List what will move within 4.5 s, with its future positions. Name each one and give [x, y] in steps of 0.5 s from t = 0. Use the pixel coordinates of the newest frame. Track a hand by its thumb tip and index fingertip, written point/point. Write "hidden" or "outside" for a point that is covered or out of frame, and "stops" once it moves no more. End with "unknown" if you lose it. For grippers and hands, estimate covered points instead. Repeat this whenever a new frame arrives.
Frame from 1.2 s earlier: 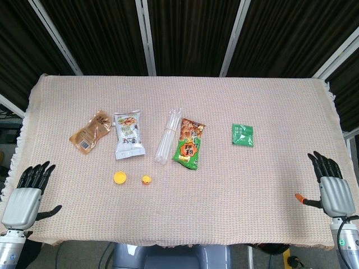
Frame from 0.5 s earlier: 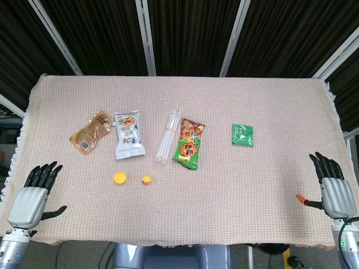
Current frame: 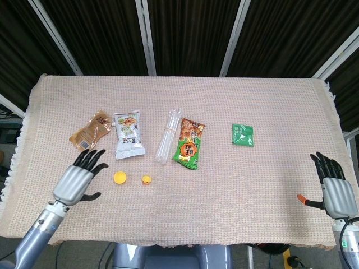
small yellow toy duck: [146, 180] [146, 180] [146, 180] [146, 180] [147, 180] [146, 177] [125, 173] [117, 174] [119, 177] [120, 177]
left robot hand: [100, 194]/[108, 166] [132, 185]/[139, 168] [140, 186]/[147, 171] [143, 183]/[148, 172] [144, 184]/[148, 174] [143, 181]/[147, 171] [123, 177]/[126, 167] [115, 178]/[118, 169] [117, 181]/[120, 172] [116, 183]/[123, 166]

